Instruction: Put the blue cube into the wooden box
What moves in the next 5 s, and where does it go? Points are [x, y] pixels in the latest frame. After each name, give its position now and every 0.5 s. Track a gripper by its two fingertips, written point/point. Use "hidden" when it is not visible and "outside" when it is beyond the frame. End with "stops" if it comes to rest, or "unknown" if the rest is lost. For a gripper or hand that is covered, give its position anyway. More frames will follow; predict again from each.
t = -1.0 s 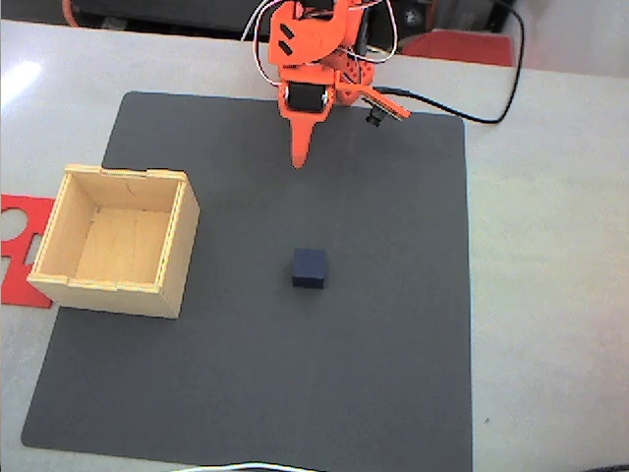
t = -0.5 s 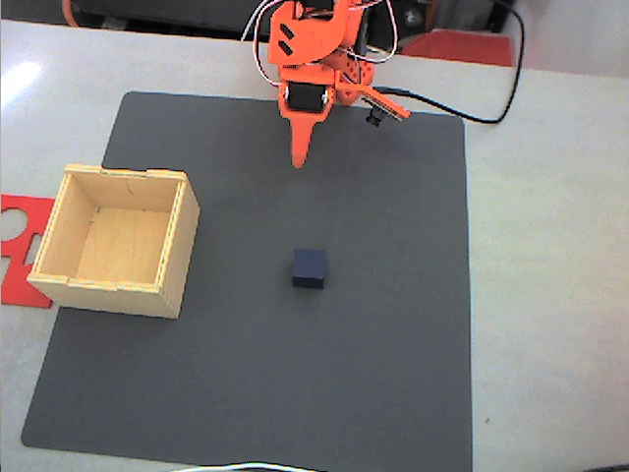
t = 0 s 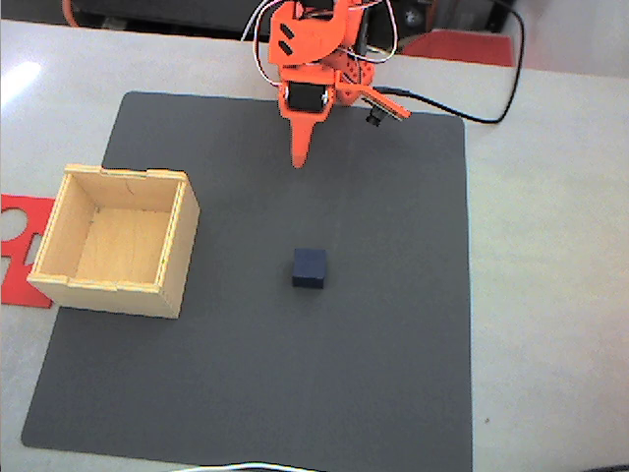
dark blue cube: [310, 268] [310, 268] [310, 268] [310, 270] [310, 274] [288, 267] [251, 253] [139, 206] [79, 200] [88, 237] [93, 259]
gripper: [298, 166]/[298, 166] [302, 174]/[307, 188] [301, 198]/[310, 215] [304, 247]/[310, 284] [309, 253]/[310, 281] [309, 258]/[309, 273] [278, 243]/[274, 259] [147, 182]/[134, 193] [81, 187]/[65, 197] [109, 218]/[87, 238] [104, 209]/[102, 211]

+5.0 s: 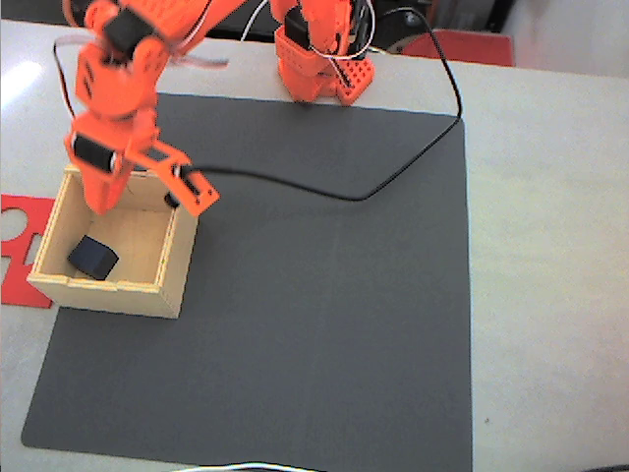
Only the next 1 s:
gripper: [104, 209]/[102, 211] [209, 67]/[209, 67] [275, 52]/[275, 52]

